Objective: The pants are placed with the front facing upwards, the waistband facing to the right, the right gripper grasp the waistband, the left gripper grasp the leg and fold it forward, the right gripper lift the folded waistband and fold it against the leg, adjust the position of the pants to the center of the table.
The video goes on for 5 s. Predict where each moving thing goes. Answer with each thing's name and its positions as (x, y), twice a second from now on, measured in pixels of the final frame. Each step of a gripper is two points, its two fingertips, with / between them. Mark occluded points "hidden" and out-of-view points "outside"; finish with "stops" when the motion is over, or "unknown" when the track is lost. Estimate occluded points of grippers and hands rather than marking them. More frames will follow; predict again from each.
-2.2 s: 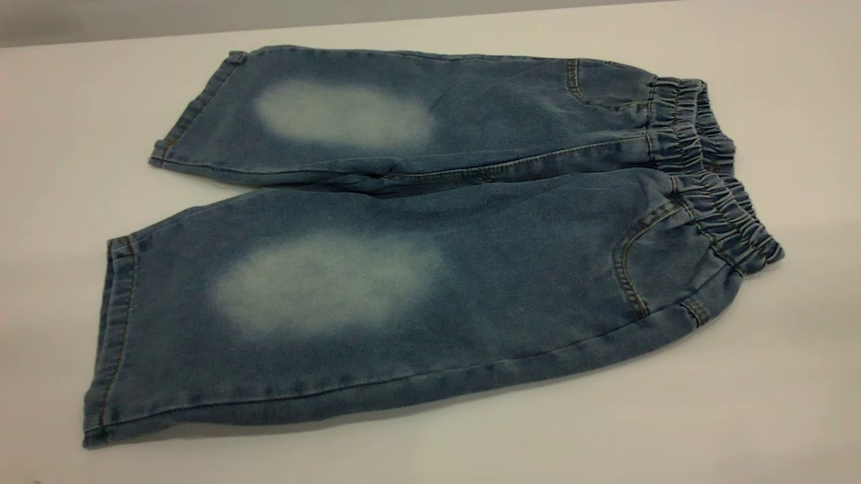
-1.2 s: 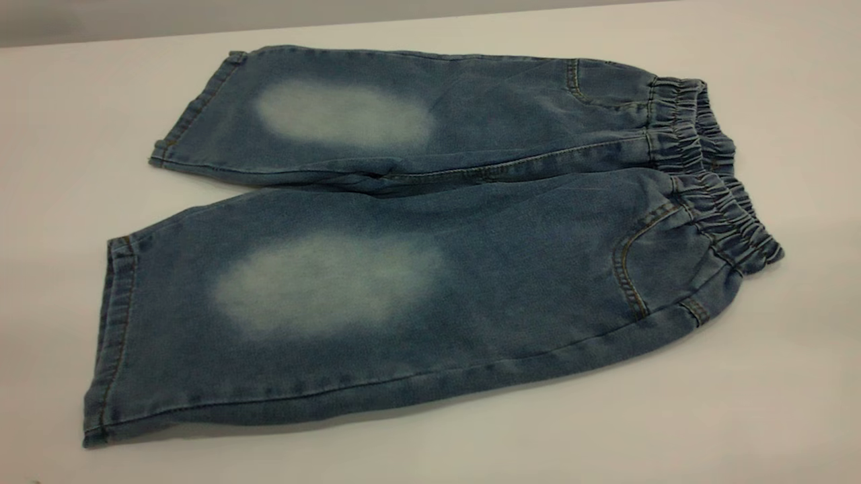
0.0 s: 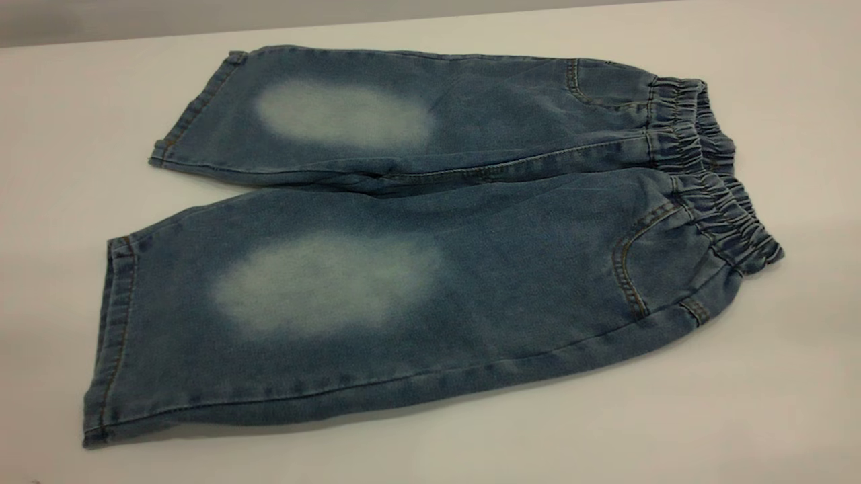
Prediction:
robot's left gripper: outside outside outside outside/(13, 164) (68, 229)/(82, 260) (113, 215)/(136, 269) (142, 219)/(167, 271) stops
robot's right gripper: outside outside outside outside (832, 160)/outside (777, 238)/(833, 239) (719, 221)/(774, 225) (755, 212)/(804, 234) (734, 219)/(778, 246) (738, 249)/(780, 279) (709, 267)/(743, 298)

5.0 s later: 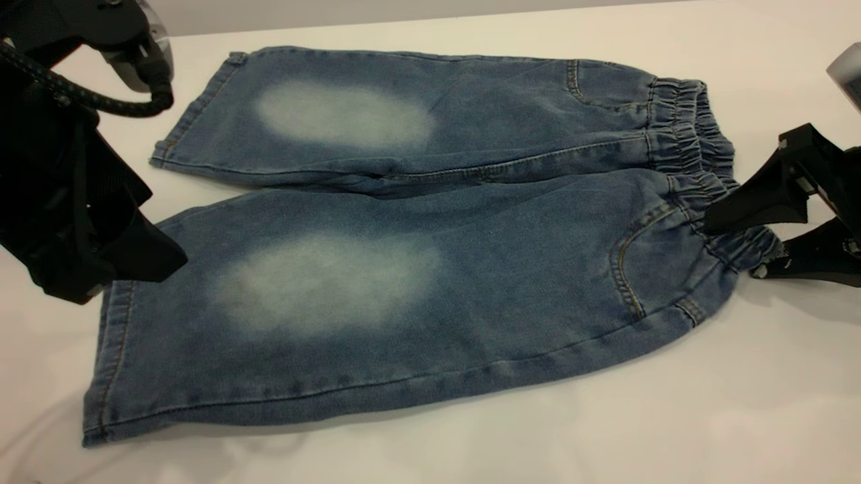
robot's left gripper: (145, 215)/(170, 267) (145, 216)/(170, 267) (144, 216)/(169, 268) (118, 295)/(130, 351) (81, 406)/(80, 471) (130, 394)/(126, 457) (113, 418)/(106, 479) (87, 399)/(80, 458) (109, 392)/(105, 448) (105, 406)/(97, 463) (107, 409)/(100, 459)
robot's right gripper: (709, 267)/(743, 298) (704, 257)/(736, 288) (709, 258)/(736, 284) (730, 277)/(735, 281) (723, 271)/(725, 274) (717, 267)/(720, 269) (714, 262)/(716, 265) (712, 259)/(715, 262) (712, 258)/(714, 261) (711, 257)/(714, 260) (707, 253)/(710, 256)

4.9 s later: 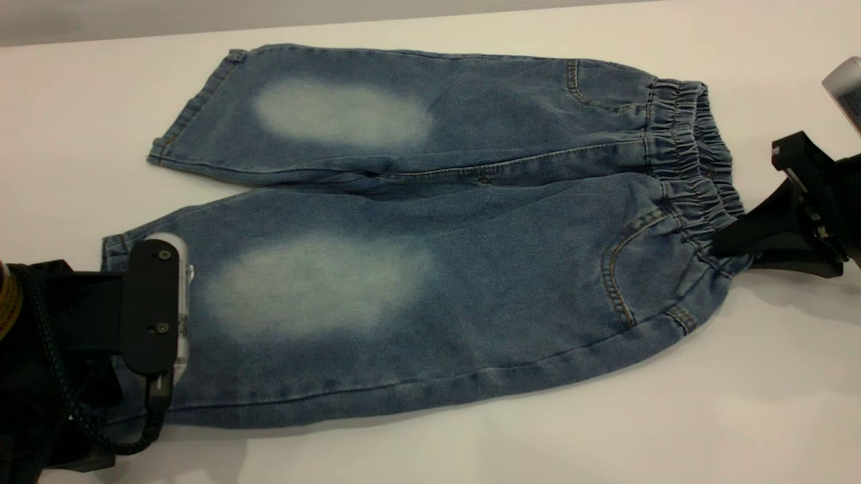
blue denim pants: (410, 235) (408, 237) (405, 238) (405, 229) (406, 216) (416, 183) (425, 149) (439, 120) (466, 106) (494, 92) (488, 104)
robot's left gripper: (106, 409)/(99, 461) (105, 420)/(98, 467) (81, 427)/(78, 446) (80, 380)/(80, 388) (88, 314)/(88, 321) (72, 211)/(74, 219) (56, 65)/(60, 74) outside outside outside outside
robot's right gripper: (708, 254)/(711, 257) (707, 253)/(710, 256) (702, 247)/(705, 251) (701, 247)/(705, 252) (693, 235)/(697, 240) (743, 257)/(746, 264) (761, 187)/(761, 196) (765, 131)/(765, 139) (774, 72)/(774, 80) (785, 72)/(786, 79) (785, 71)/(793, 99)

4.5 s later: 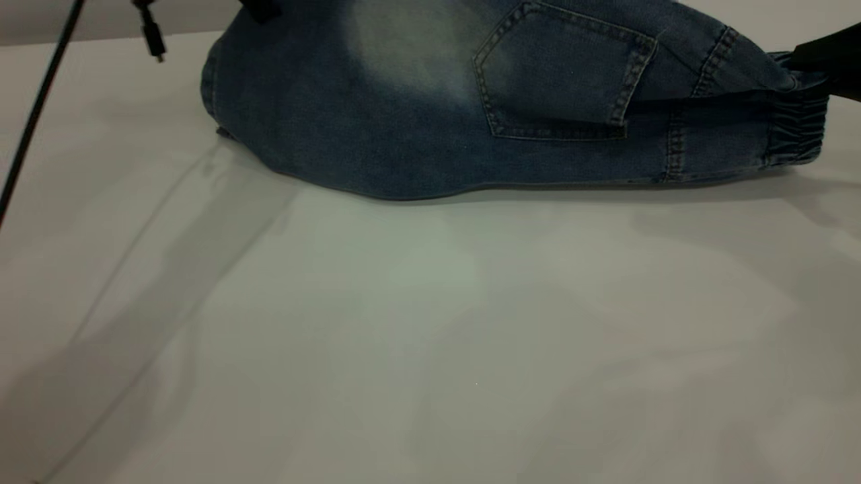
blue denim pants: (495, 91) (487, 104) (482, 114) (482, 114) (482, 114) (478, 114) (470, 112) (463, 105) (453, 100) (450, 114) (457, 126)
robot's left gripper: outside outside outside outside outside outside (326, 3)/(349, 29) (334, 90)/(357, 110) (355, 117)/(375, 137) (431, 138)/(450, 160) (426, 101)/(448, 123)
robot's right gripper: (785, 72)/(787, 79) (785, 70)/(793, 100) (770, 74)/(781, 112) (757, 127)/(777, 163) (741, 128)/(760, 168) (718, 103)/(741, 152) (711, 112)/(715, 121) (698, 78)/(700, 85) outside outside outside

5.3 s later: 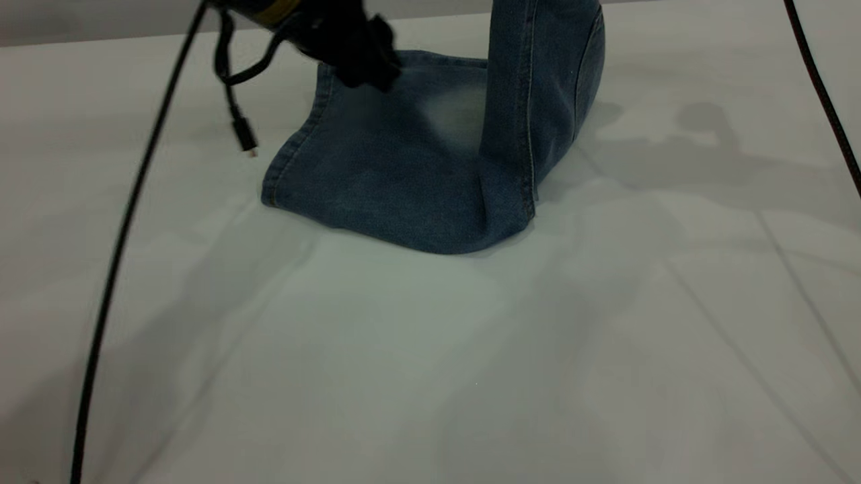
blue denim pants: (457, 126) (437, 129) (432, 132) (431, 136) (426, 139) (412, 142) (396, 145) stops
robot's left gripper: (368, 45)/(391, 67) (328, 137)/(350, 158) (333, 115)/(354, 135) outside outside outside outside outside outside stops
robot's right gripper: outside outside outside outside outside/(385, 1) (349, 24)/(366, 37) outside/(351, 0) (328, 20)/(379, 41) (414, 88)/(462, 84) (392, 110)/(442, 118) (427, 125)/(473, 133)

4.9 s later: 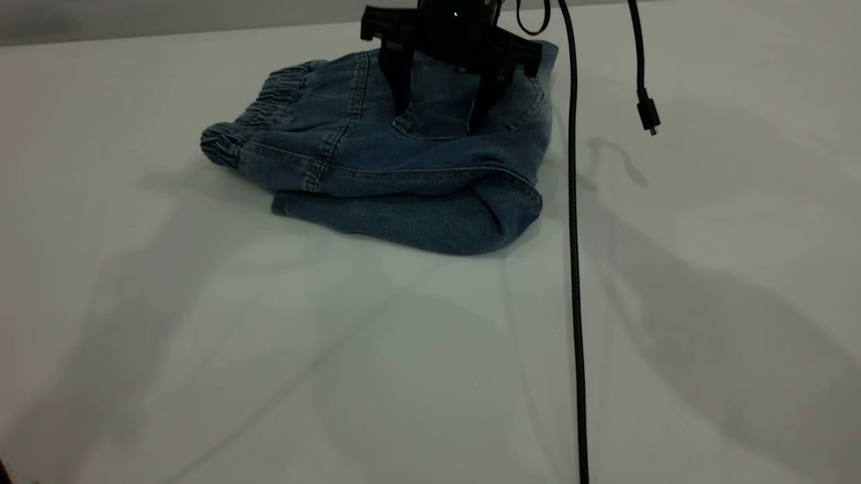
blue denim pants: (394, 147) (387, 161) (365, 180) (347, 192) stops
robot's right gripper: (426, 117)/(473, 125) (412, 164)/(459, 163) (390, 194)/(435, 180) (368, 177)/(412, 162) (334, 12)/outside outside outside stops

